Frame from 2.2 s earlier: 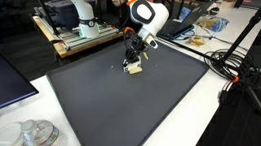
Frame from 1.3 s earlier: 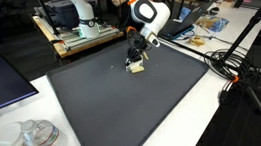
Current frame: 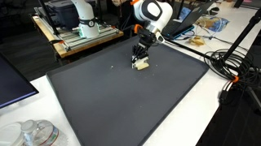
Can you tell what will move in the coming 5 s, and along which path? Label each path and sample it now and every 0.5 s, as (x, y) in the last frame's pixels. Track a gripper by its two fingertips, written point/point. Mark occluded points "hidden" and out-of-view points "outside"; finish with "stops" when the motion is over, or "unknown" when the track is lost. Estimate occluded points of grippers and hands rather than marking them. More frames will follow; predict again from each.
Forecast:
peeled banana piece: (142, 64) (138, 66) (135, 68) (135, 67) (136, 67) (136, 67) (135, 67) (132, 69) (128, 71) stops
white scraper blade with markers: (139, 61) (136, 62) (133, 63) (133, 63) (134, 63) (135, 63) (133, 63) (130, 65) (124, 68) (122, 67) (127, 58)
gripper: (133, 63)/(133, 63) (130, 64)/(130, 64) (126, 65)/(126, 65) (126, 65)/(126, 65) (127, 65)/(127, 64) (127, 65)/(127, 65) (126, 66)/(126, 65) (122, 68)/(122, 67) (115, 70)/(115, 70) (113, 70)/(113, 70) (115, 60)/(115, 59)

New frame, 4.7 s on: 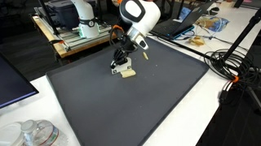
white scraper blade with markers: (122, 66) (130, 54) (139, 45) (147, 41) (148, 43) (146, 48) (144, 49) (141, 47) (139, 47) stops
banana peel scrap: hidden hidden hidden hidden hidden (200, 41) (207, 49) stops
gripper: (112, 68)/(112, 68) (119, 56)/(119, 55) (131, 48)/(131, 48) (140, 46)/(140, 46) (141, 48)/(141, 48) (138, 54)/(138, 53) (135, 54)/(135, 54) (132, 53)/(132, 52) (131, 53)/(130, 53) (129, 55)/(128, 55) (131, 53)/(131, 53)

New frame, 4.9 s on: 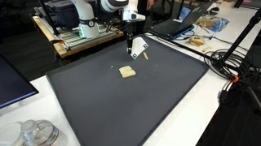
white scraper blade with markers: (138, 47) (138, 49) (137, 50) (142, 49) (147, 44) (144, 51) (141, 58) (137, 65) (131, 71) (130, 74) (129, 76)
gripper: (130, 54)/(130, 54) (131, 53)/(131, 53) (130, 56)/(130, 56) (134, 55)/(134, 55) (136, 51)/(136, 51) (131, 57)/(131, 56) (130, 63)/(130, 62) (126, 70)/(126, 69) (121, 73)/(121, 72) (120, 74)/(121, 74) (122, 76)/(123, 75)

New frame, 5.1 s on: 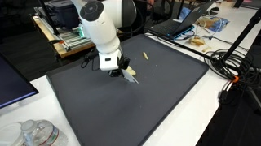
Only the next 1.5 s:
white scraper blade with markers: (128, 76) (129, 69) (134, 47) (135, 29)
gripper: (122, 76)/(123, 76) (121, 71)/(122, 71) (123, 54)/(124, 54) (124, 38)/(124, 37)

